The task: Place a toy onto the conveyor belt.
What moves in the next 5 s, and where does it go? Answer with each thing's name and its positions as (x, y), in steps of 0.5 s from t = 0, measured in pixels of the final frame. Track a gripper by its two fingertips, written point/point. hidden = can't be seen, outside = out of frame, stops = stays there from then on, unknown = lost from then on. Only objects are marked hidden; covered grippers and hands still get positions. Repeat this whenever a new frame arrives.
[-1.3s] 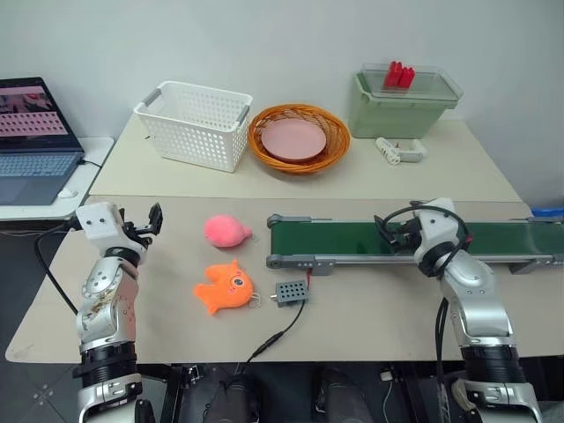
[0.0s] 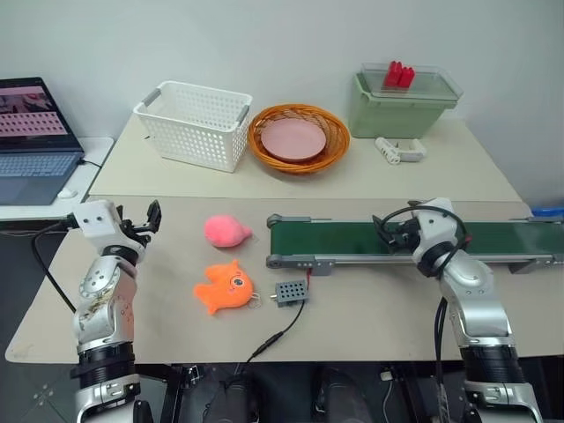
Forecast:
orange fish plush toy: (226, 287) (226, 287) (226, 287) (227, 287) (229, 287) (231, 286) (231, 285) (231, 268) (228, 226) (246, 189) (280, 221)
left gripper: (121, 205)/(157, 200) (123, 208)/(159, 204) (179, 231)/(205, 247) (216, 257)/(235, 283) (229, 268)/(245, 297) (231, 266)/(247, 297) (232, 268)/(247, 294) (230, 253)/(244, 273) (223, 213)/(238, 225) (239, 176)/(254, 184) (280, 208)/(290, 223)
right gripper: (373, 216)/(408, 202) (317, 316)/(319, 269) (312, 308)/(316, 263) (313, 305)/(320, 262) (316, 303)/(326, 260) (317, 299)/(327, 258) (318, 297)/(328, 257) (319, 295)/(330, 255) (321, 291)/(333, 253) (324, 284)/(337, 247) (344, 277)/(362, 244)

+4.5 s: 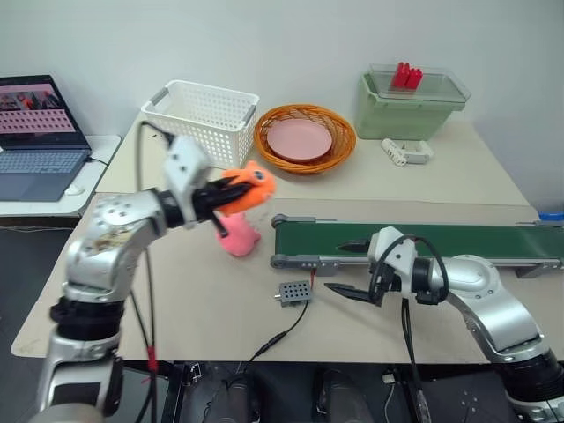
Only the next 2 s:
orange fish plush toy: (246, 189) (280, 221) (315, 234) (359, 232) (408, 233)
left gripper: (239, 176)/(254, 184) (280, 208)/(290, 223) (274, 212)/(288, 232) (212, 198)/(234, 210) (155, 207)/(182, 209)
right gripper: (324, 284)/(337, 247) (344, 277)/(362, 244) (349, 274)/(368, 241) (342, 270)/(360, 238) (332, 266)/(349, 234)

